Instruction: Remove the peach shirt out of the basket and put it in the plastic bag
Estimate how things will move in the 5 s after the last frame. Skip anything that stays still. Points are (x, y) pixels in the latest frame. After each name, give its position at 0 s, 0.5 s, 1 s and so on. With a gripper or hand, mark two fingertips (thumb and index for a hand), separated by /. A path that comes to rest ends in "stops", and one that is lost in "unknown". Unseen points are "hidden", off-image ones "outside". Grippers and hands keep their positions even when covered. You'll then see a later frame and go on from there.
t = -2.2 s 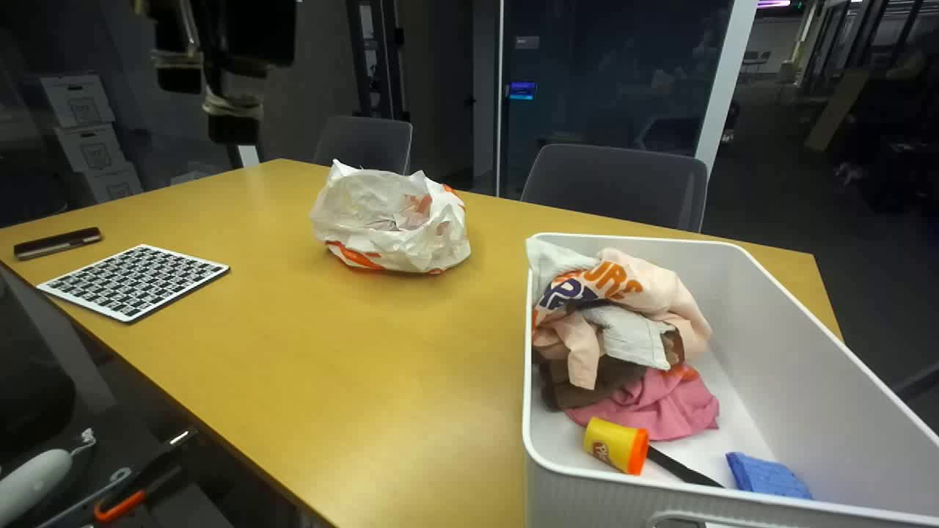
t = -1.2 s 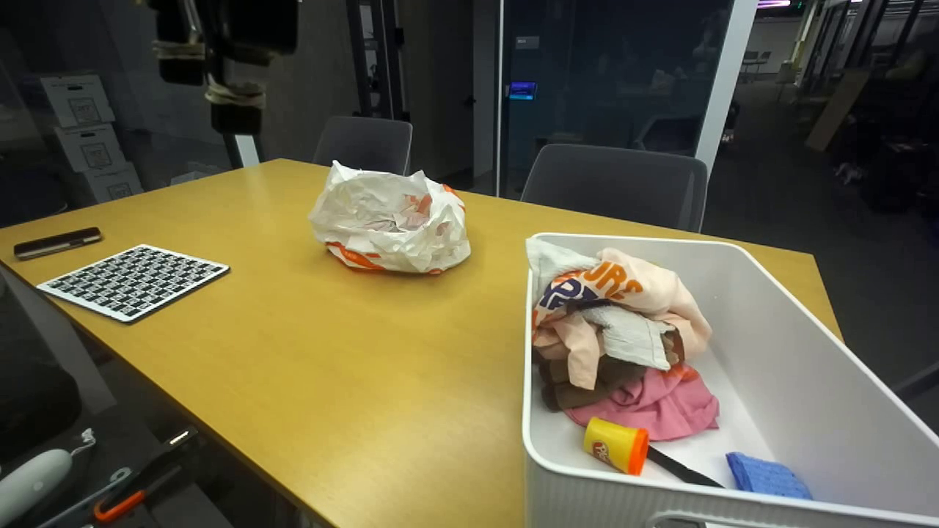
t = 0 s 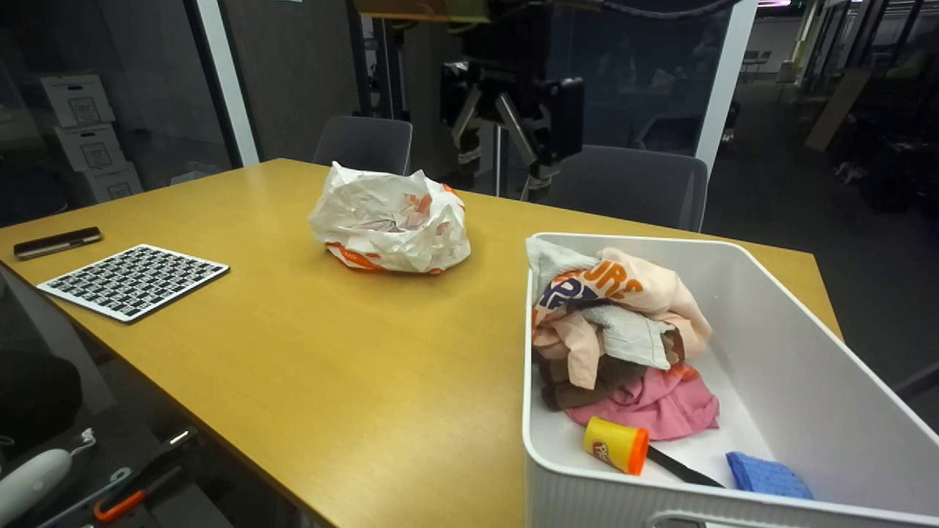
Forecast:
peach printed shirt: (619, 305) (619, 305) (619, 305) (619, 305) (619, 307) (624, 305) (645, 285) (687, 266) (729, 247) (757, 214) (696, 159)
white towel: (602, 304) (602, 304) (602, 304) (602, 304) (602, 304) (603, 310) (613, 321) (632, 335) (651, 350) (672, 365) (693, 380)
gripper: (539, 200)/(475, 176) (623, 227)/(556, 205) (664, 265)/(598, 237) (650, 281)/(587, 251) (636, 297)/(605, 281) (628, 292)/(626, 291) (667, 198)/(665, 197) (695, 81)/(692, 82) (755, 116)/(752, 117) outside outside

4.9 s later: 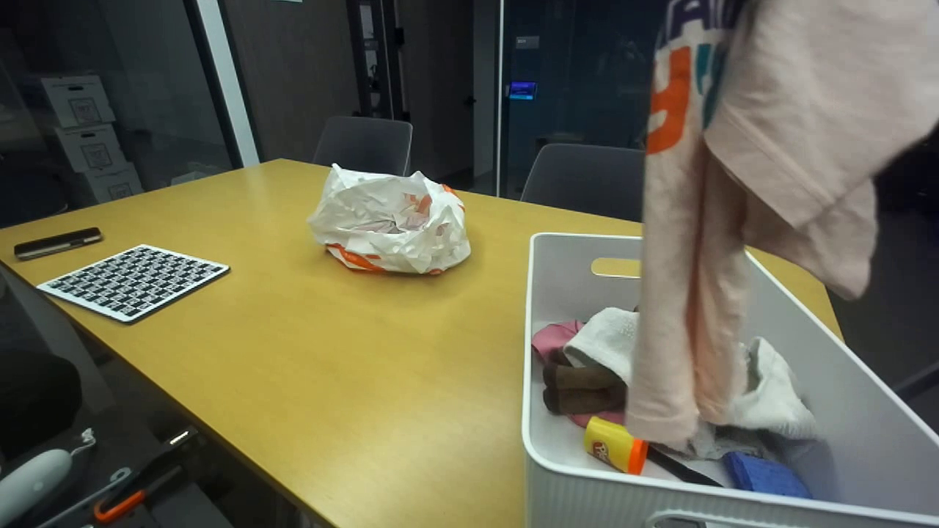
peach printed shirt: (757, 169) (526, 134) (419, 205) (327, 282) (324, 323) (321, 363) (323, 367) (323, 368) (322, 372) (318, 384) (315, 381)
gripper: outside outside (377, 57)/(375, 58) (320, 116)/(319, 116) (349, 209)/(347, 209) (335, 278)/(333, 278) (354, 305)/(335, 301) (344, 306)/(297, 292) (368, 332)/(305, 317) (363, 384)/(304, 373) (359, 395)/(318, 385)

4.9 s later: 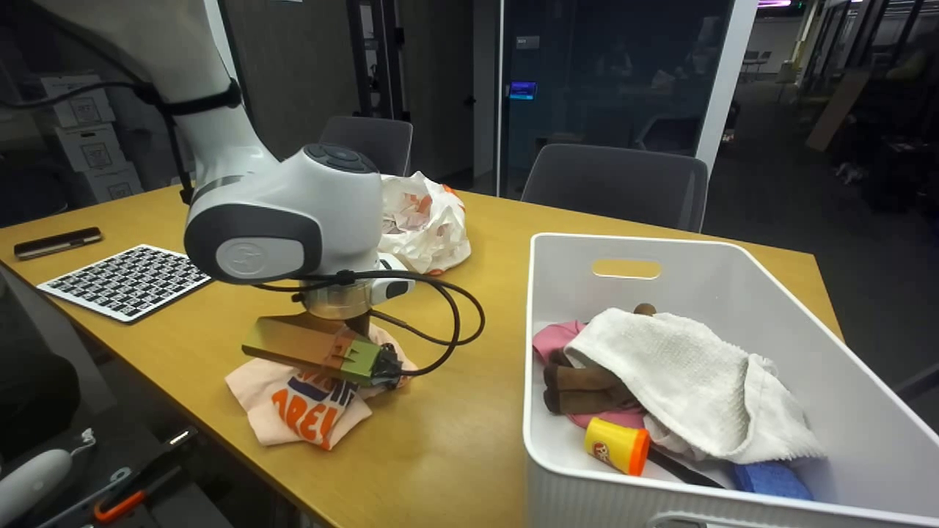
peach printed shirt: (314, 381) (325, 379) (335, 329) (342, 248) (345, 187) (356, 169) (386, 179) (406, 208) (390, 226) (379, 218) (398, 225)
human hand: outside outside outside outside outside (18, 79)/(33, 67) (51, 115)/(71, 103) (45, 146)/(68, 135) (21, 122)/(39, 112) (23, 145)/(34, 129) (22, 140)/(35, 125)
gripper: (360, 396)/(314, 385) (351, 388)/(339, 385) (339, 343)/(337, 343) (351, 239)/(350, 240) (342, 175)/(341, 176) (356, 165)/(356, 165) (384, 168)/(384, 168) (410, 212)/(409, 213) (388, 238)/(387, 239) (374, 222)/(373, 222) (401, 226)/(394, 230)

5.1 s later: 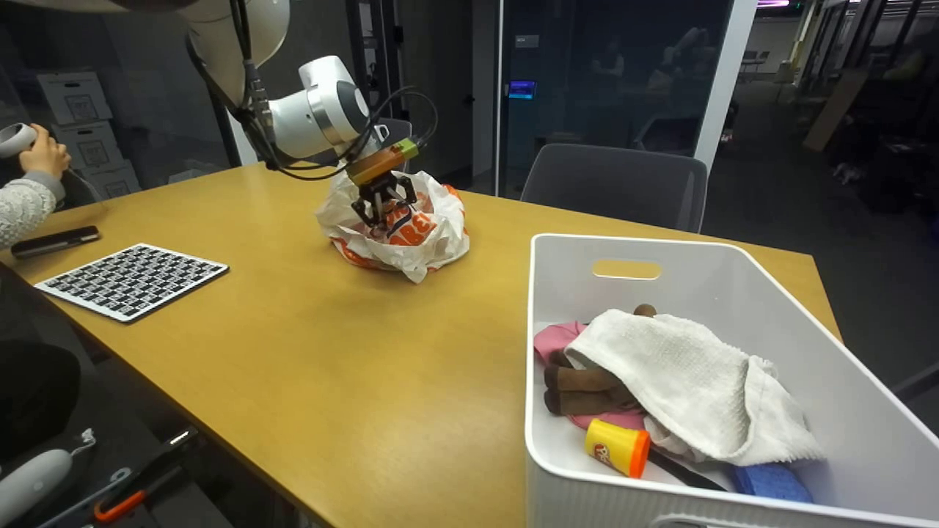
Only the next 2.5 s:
peach printed shirt: (401, 226) (389, 226) (374, 224) stops
human hand: (22, 139)/(35, 125) (22, 112)/(45, 100) (0, 106)/(2, 97) outside outside outside
gripper: (404, 226)/(395, 231) (400, 220)/(368, 232) (388, 192)/(346, 201) (386, 179)/(340, 189) (353, 155)/(303, 160) (308, 113)/(263, 113)

